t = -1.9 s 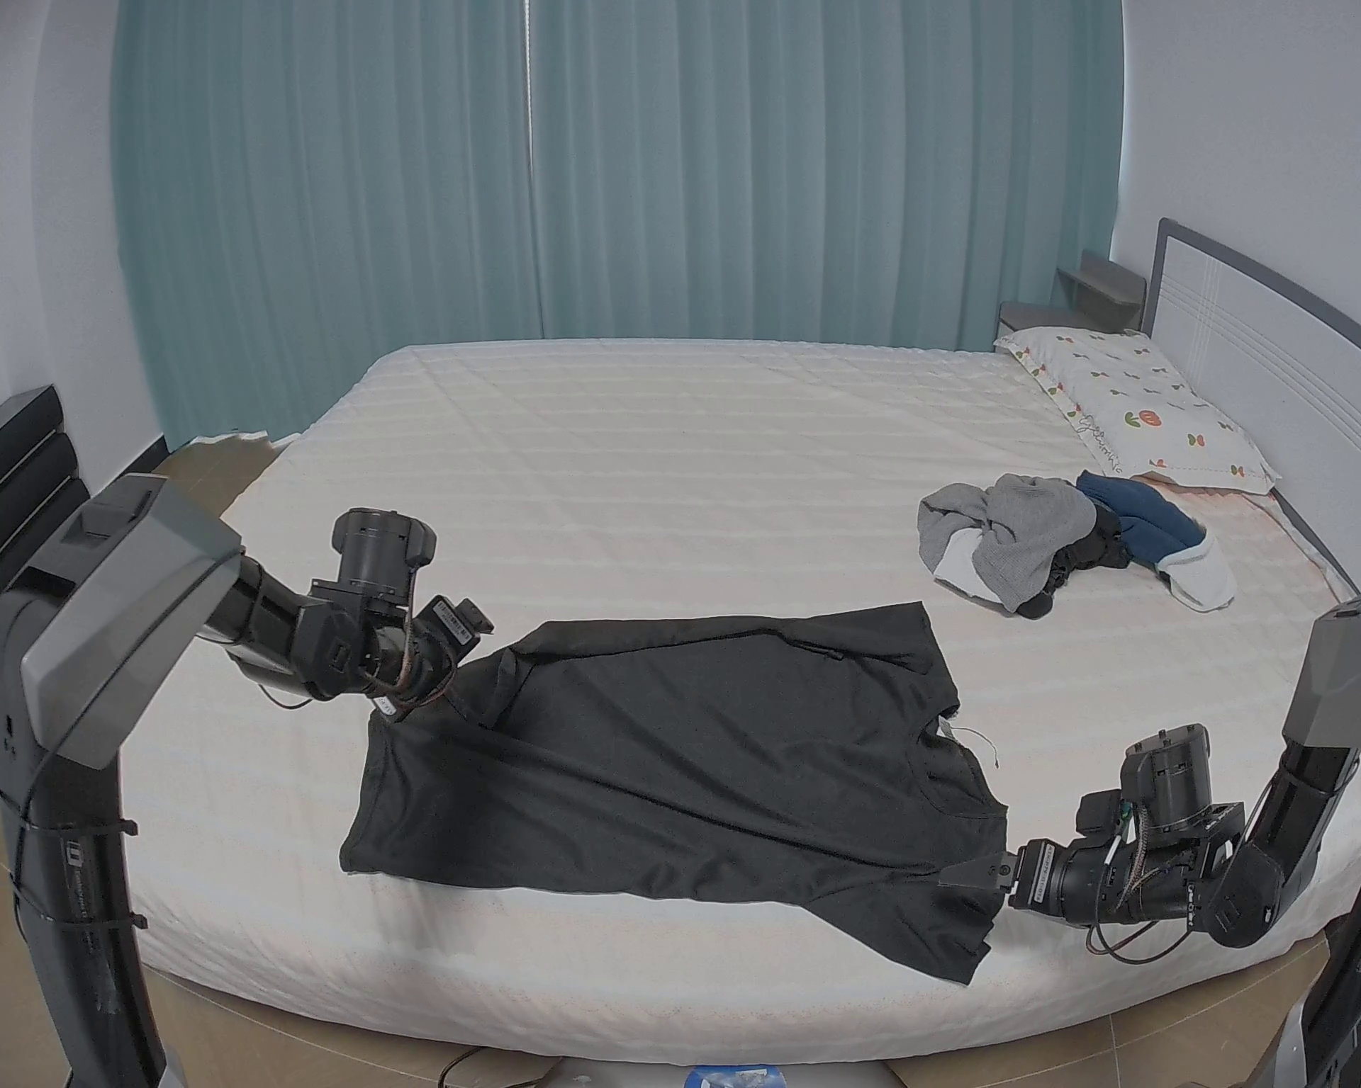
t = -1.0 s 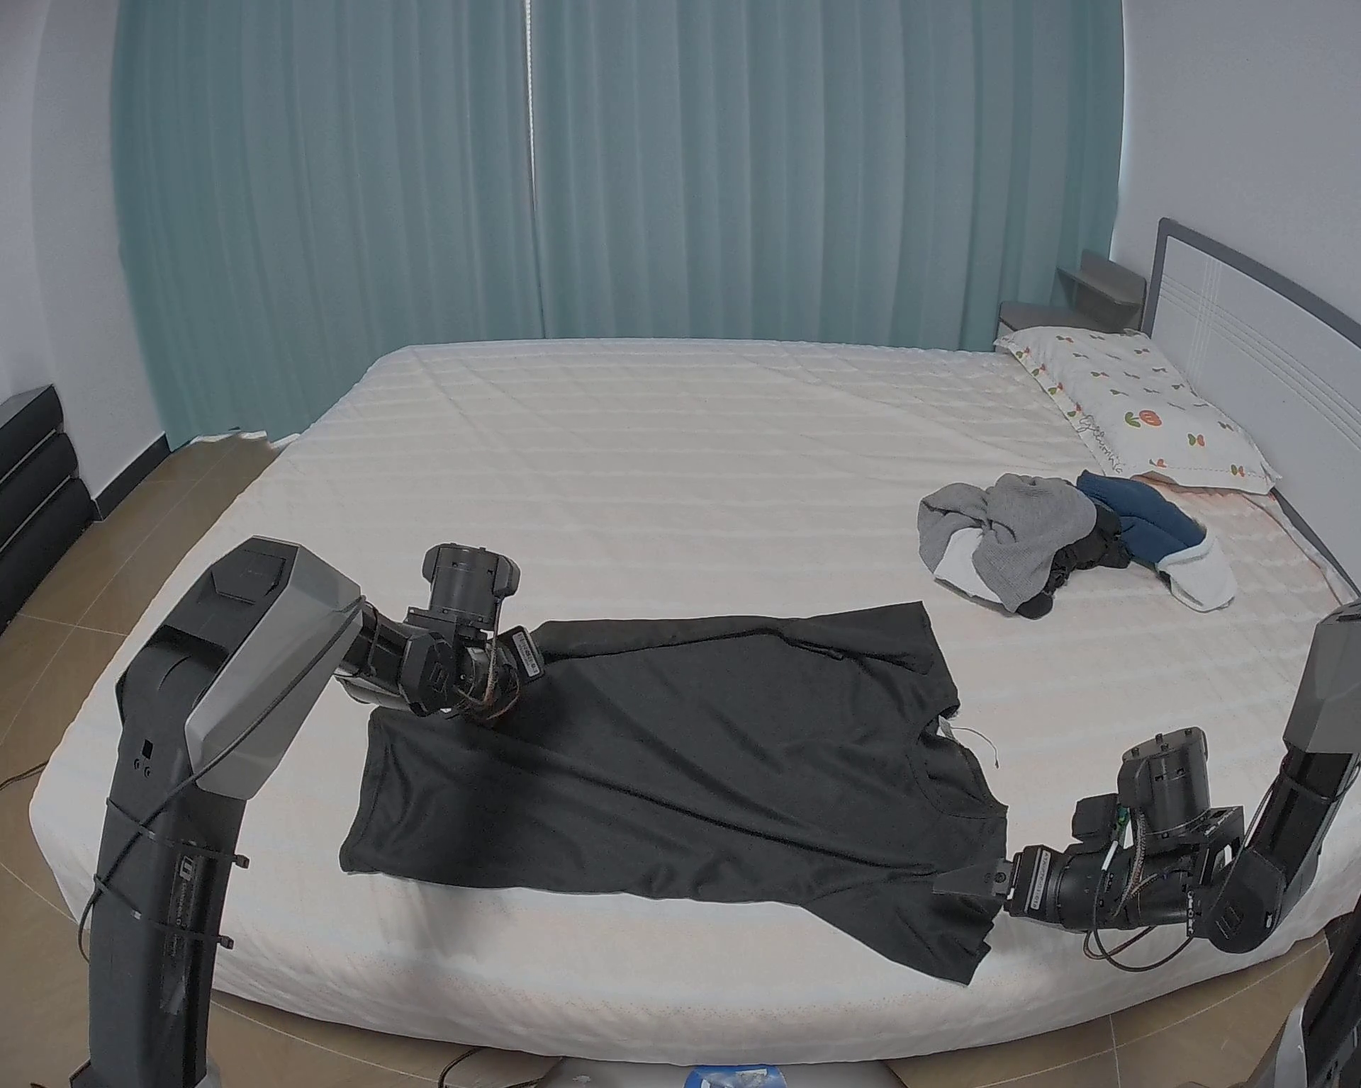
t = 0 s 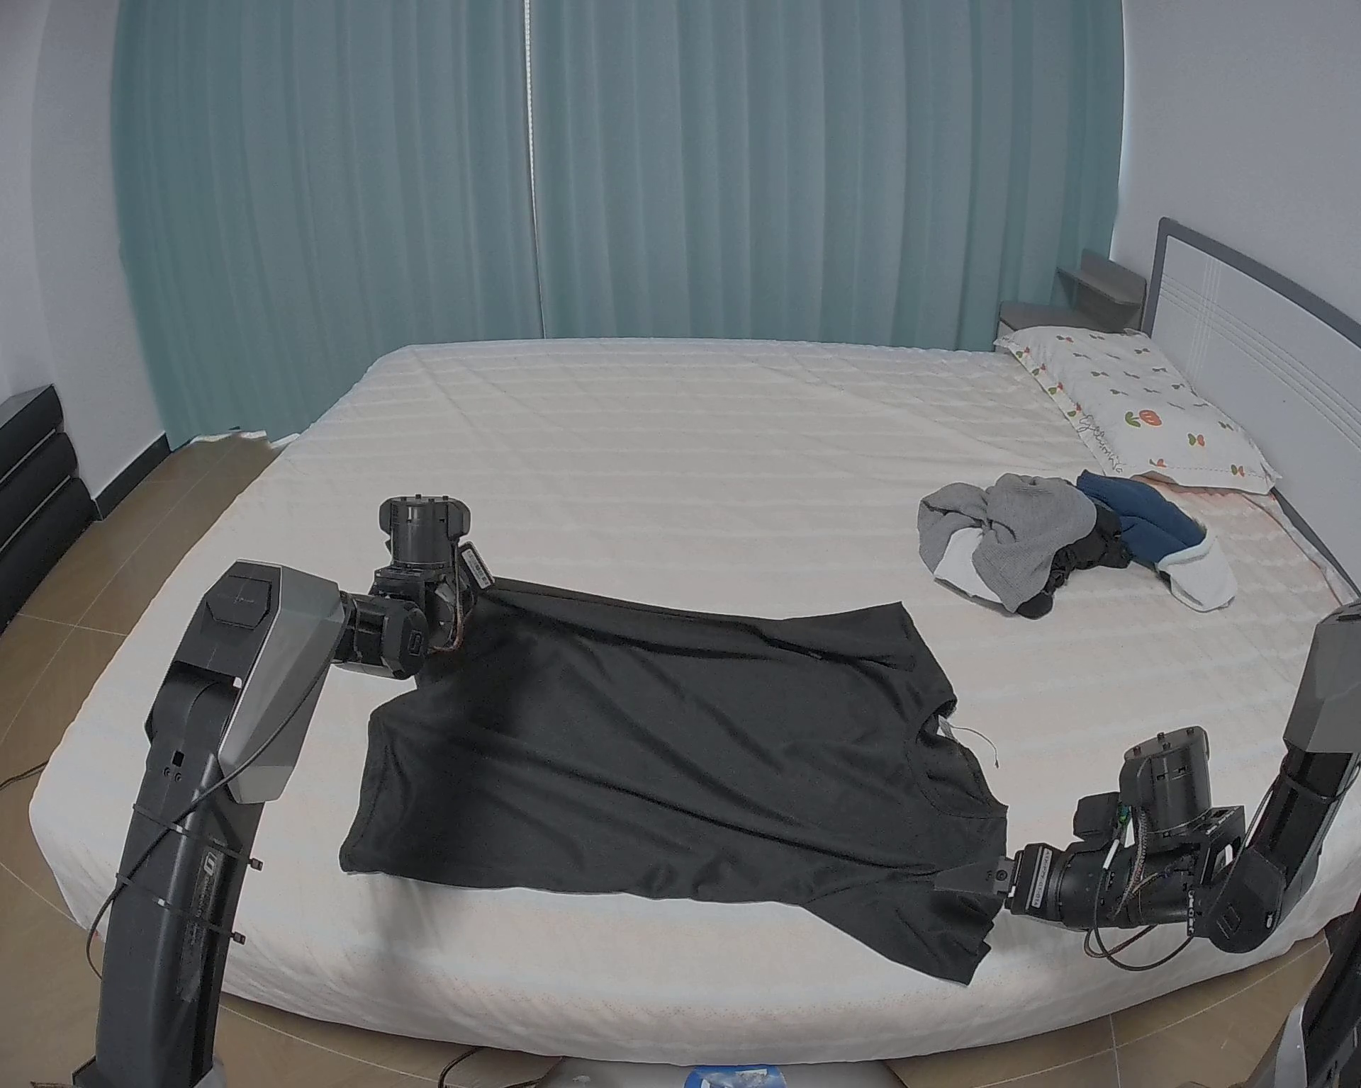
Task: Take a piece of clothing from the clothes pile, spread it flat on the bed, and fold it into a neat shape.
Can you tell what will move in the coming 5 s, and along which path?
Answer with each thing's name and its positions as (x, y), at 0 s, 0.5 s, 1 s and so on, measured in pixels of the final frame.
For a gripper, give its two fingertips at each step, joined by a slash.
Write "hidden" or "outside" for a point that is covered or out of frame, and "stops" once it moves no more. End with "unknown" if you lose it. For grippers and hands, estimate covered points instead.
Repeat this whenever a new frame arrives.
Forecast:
black T-shirt: (680, 759) (678, 761) (676, 763) (676, 762) (678, 750) (680, 732) (680, 730) (680, 729) (679, 727) (674, 720) (670, 712)
robot's left gripper: (440, 575)/(444, 573) (430, 575)/(449, 565) (395, 616)/(460, 572) (380, 705)/(448, 652) (374, 825)/(445, 767) (372, 840)/(436, 781) (383, 804)/(389, 798) (371, 792)/(374, 788) (370, 798)/(373, 795) stops
robot's right gripper: (941, 870)/(1008, 893) (940, 870)/(1007, 892) (943, 867)/(1009, 889) (948, 858)/(1014, 882) (952, 857)/(1017, 882) (951, 857)/(1016, 883) (959, 839)/(1022, 869) (948, 810)/(1008, 849) (970, 757)/(973, 759) (947, 672)/(950, 675) (926, 650)/(940, 660)

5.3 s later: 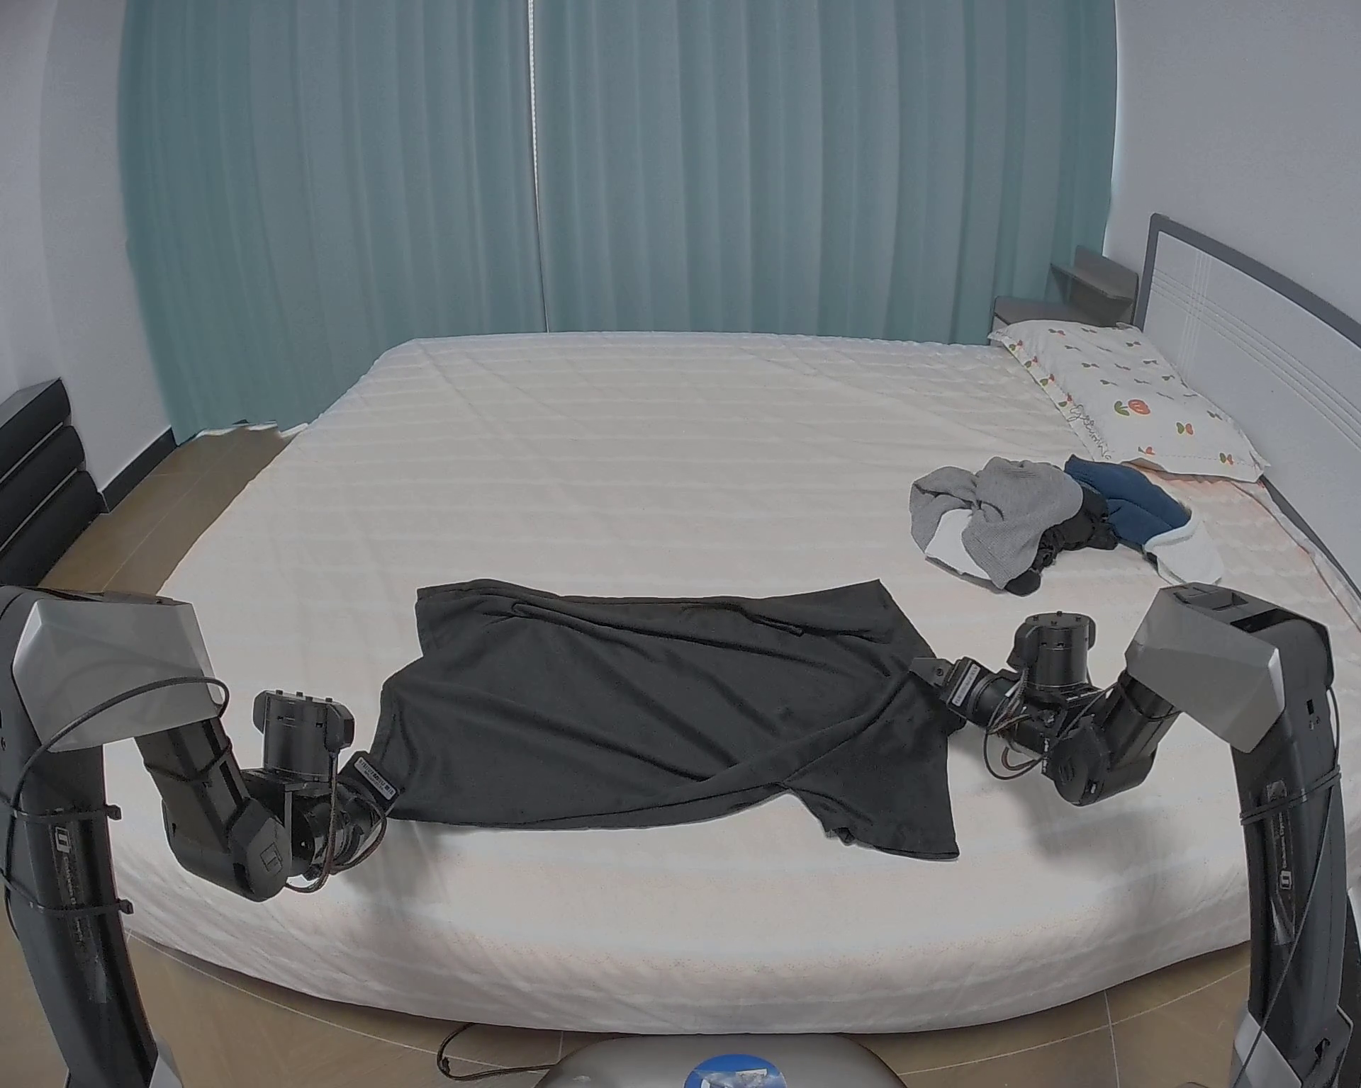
black T-shirt: (670, 712) (670, 712) (670, 712) (671, 713) (674, 721) (682, 753) (691, 788) (698, 805) (693, 805) (696, 806) (709, 812)
robot's left gripper: (378, 803)/(381, 799) (379, 804)/(382, 801) (378, 809)/(381, 806) (379, 811)/(382, 807) (376, 819)/(379, 816) (366, 847)/(370, 844) (360, 909)/(365, 908) (356, 944)/(361, 943) (332, 943)/(390, 933) (318, 902)/(405, 877) (313, 886)/(394, 853)
robot's right gripper: (923, 655)/(980, 693) (948, 713)/(1001, 751) (899, 755)/(957, 787) (908, 769)/(931, 781) (971, 820)/(974, 822) (1017, 903)/(1021, 903) (1051, 939)/(1054, 939) (1061, 951)/(1065, 951) (1025, 914)/(1088, 923) (1006, 792)/(1052, 848) (997, 774)/(1031, 839)

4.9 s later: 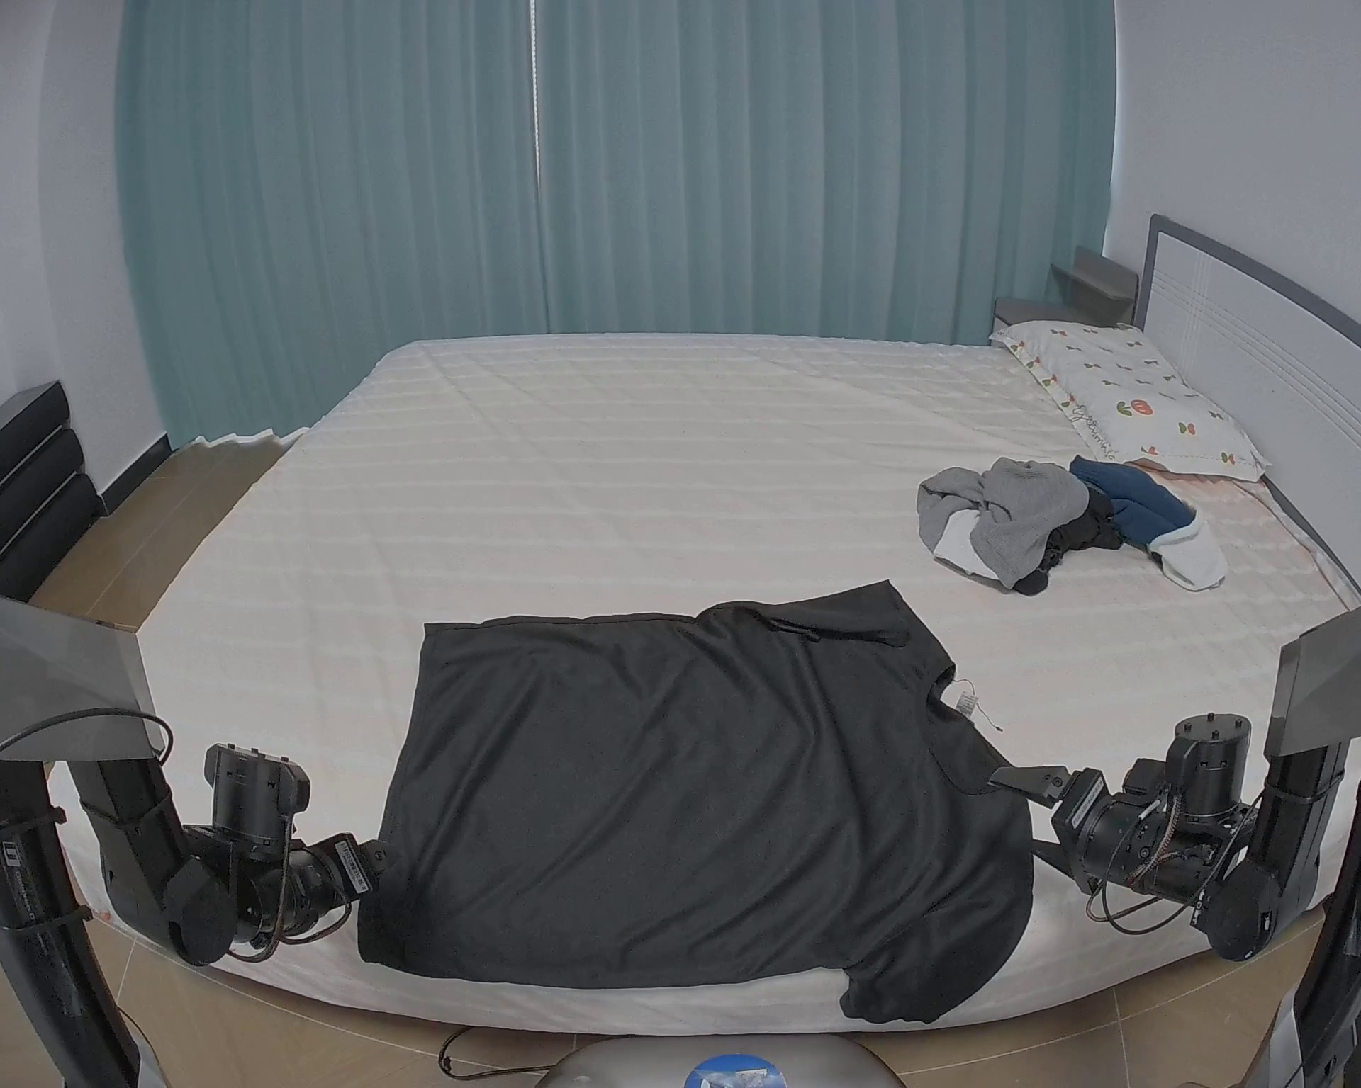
black T-shirt: (706, 808) (721, 829) (730, 851) (732, 861) (732, 861) (732, 861) (725, 851) stops
robot's left gripper: (312, 888)/(394, 856) (322, 874)/(395, 827) (331, 841)/(401, 787) (361, 747)/(426, 688) (419, 664)/(477, 607) (435, 694)/(489, 639) (438, 638)/(441, 634) (414, 609)/(416, 606) (400, 643)/(433, 597) (396, 670)/(431, 601) (394, 680)/(428, 610)
robot's right gripper: (998, 769)/(1032, 834) (995, 781)/(1029, 846) (994, 783)/(1028, 849) (995, 787)/(1026, 855) (991, 798)/(1022, 867) (987, 805)/(1019, 873) (987, 804)/(1019, 872) (989, 802)/(1022, 870) (993, 752)/(1023, 822) (925, 658)/(972, 719) (861, 630)/(922, 679)

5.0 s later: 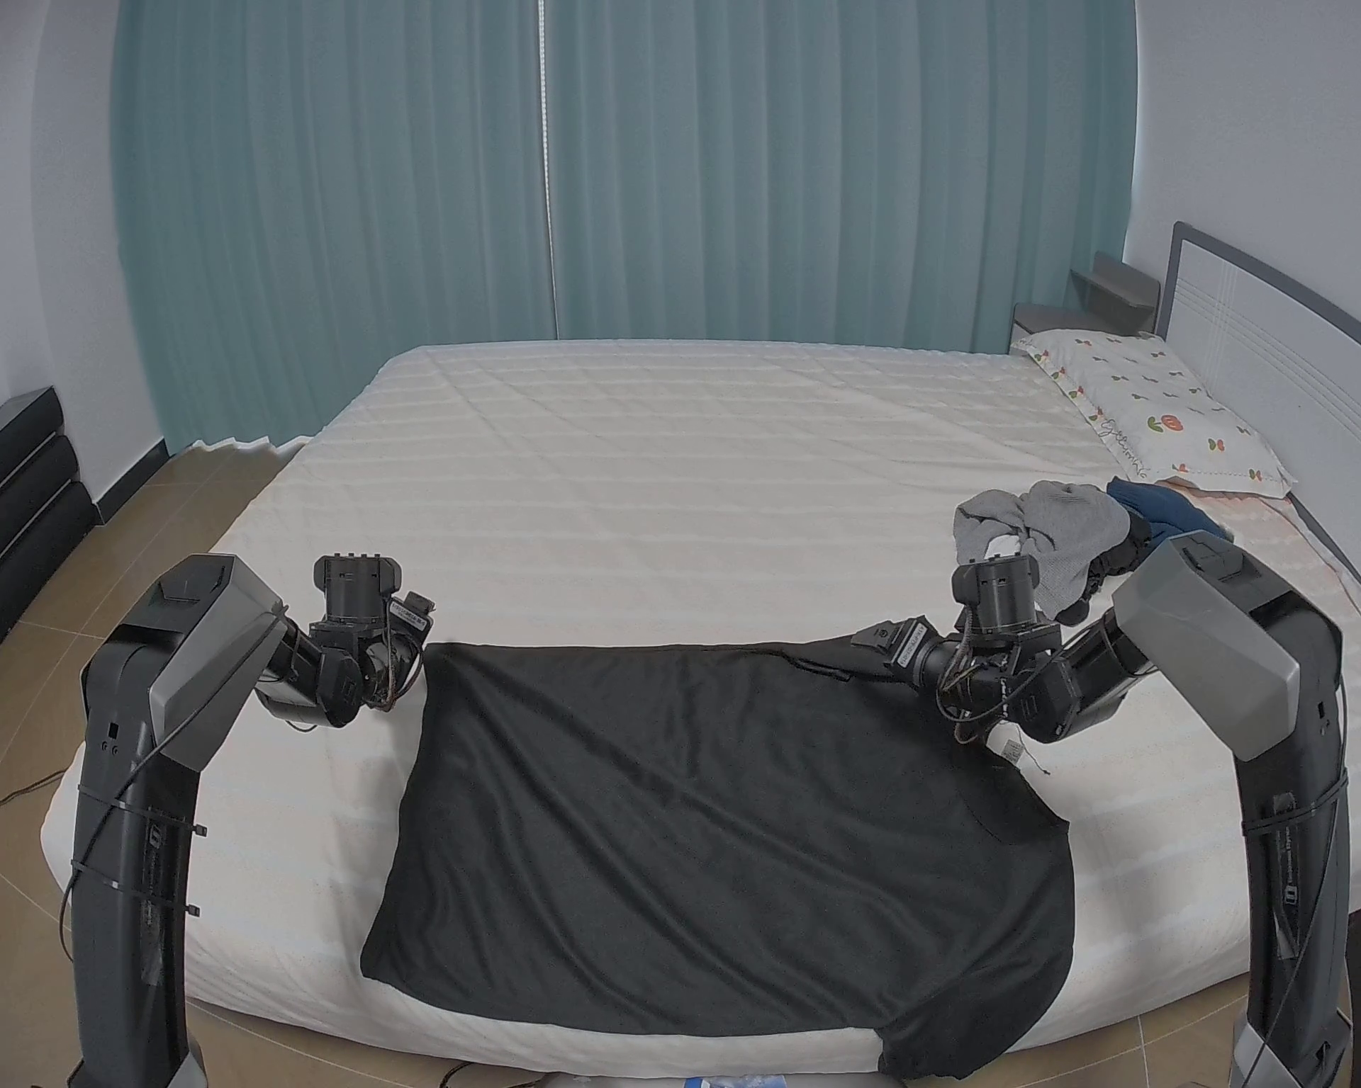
robot's left gripper: (394, 680)/(428, 610) (394, 682)/(429, 611) (394, 682)/(429, 611) (395, 679)/(430, 609) (395, 678)/(430, 607) (395, 675)/(432, 606) (414, 671)/(457, 606) (408, 669)/(450, 604) (405, 672)/(448, 607) (396, 678)/(445, 620) (402, 679)/(451, 621)
robot's right gripper: (861, 630)/(922, 679) (847, 610)/(906, 658) (871, 516)/(924, 564) (918, 579)/(973, 623) (917, 596)/(972, 638) (945, 617)/(948, 619) (963, 604)/(966, 606) (920, 597)/(974, 640) (913, 615)/(951, 644) (941, 624)/(944, 627) (960, 610)/(963, 612)

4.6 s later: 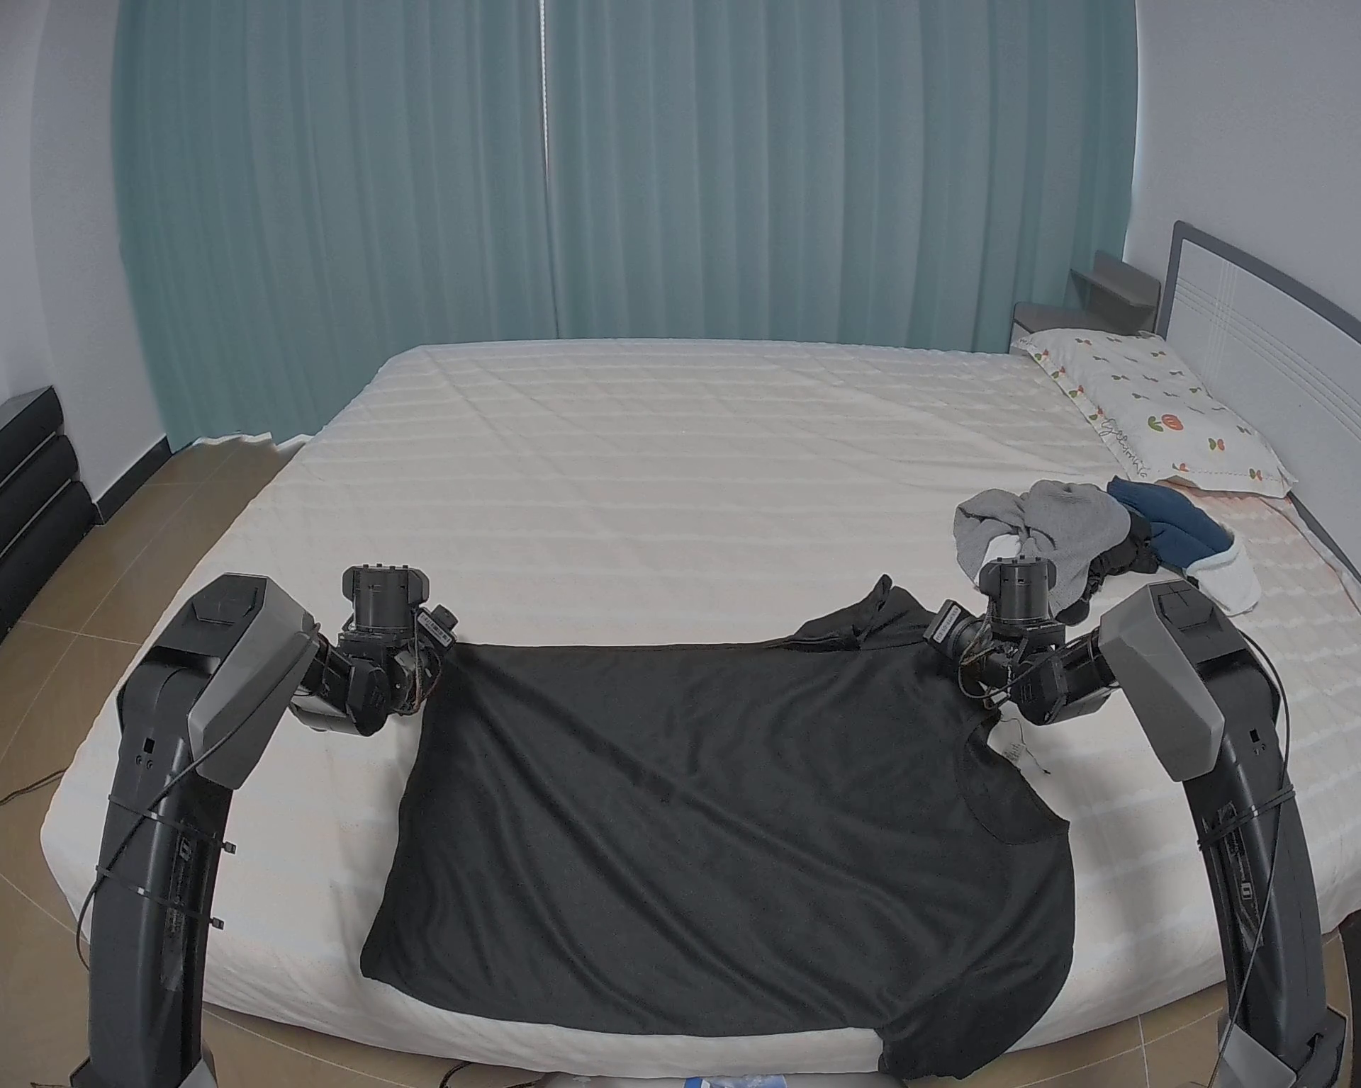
robot's left gripper: (397, 678)/(447, 620) (404, 679)/(453, 622) (420, 672)/(469, 615) (422, 665)/(474, 611) (430, 661)/(482, 606) (439, 660)/(492, 605) (465, 633)/(468, 629) (446, 621)/(449, 618) (446, 624)/(449, 620) (430, 644)/(467, 604) (409, 655)/(456, 594)
robot's right gripper: (944, 623)/(946, 625) (965, 607)/(968, 610) (972, 606)/(975, 609) (972, 609)/(975, 612) (970, 610)/(972, 613) (969, 611)/(971, 613) (969, 607)/(971, 610) (981, 560)/(984, 563) (972, 579)/(975, 581) (950, 580)/(990, 608) (968, 598)/(1025, 639)

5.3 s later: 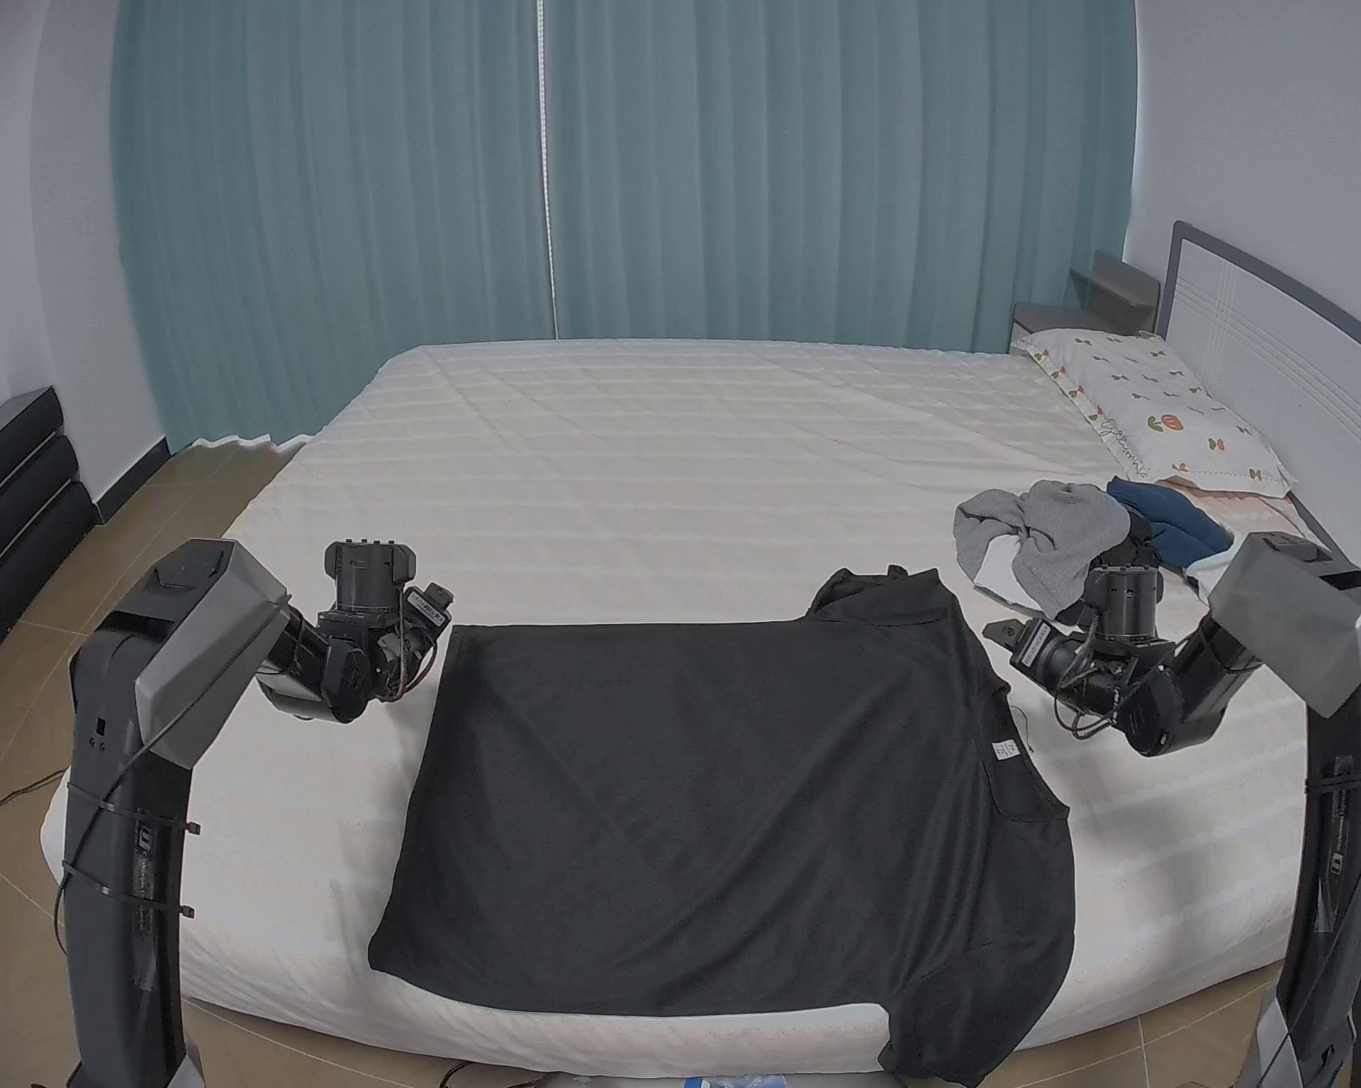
black T-shirt: (727, 820) (727, 820) (731, 783) (732, 764) stops
robot's left gripper: (401, 665)/(448, 599) (388, 782)/(440, 712) (379, 862)/(436, 794) (381, 868)/(439, 801) (390, 871)/(445, 803) (390, 870)/(445, 803) (389, 877)/(447, 814) (385, 883)/(447, 824) (384, 890)/(448, 834) (386, 891)/(450, 836) (387, 895)/(456, 847)
robot's right gripper: (992, 621)/(1049, 666) (1021, 696)/(1074, 748) (1029, 785)/(1067, 843) (1030, 806)/(1070, 863) (1007, 842)/(1058, 880) (1006, 822)/(1055, 862) (1046, 843)/(1049, 845) (1060, 860)/(1063, 862) (1074, 868)/(1077, 870) (1076, 870)/(1079, 872) (1053, 859)/(1092, 885)

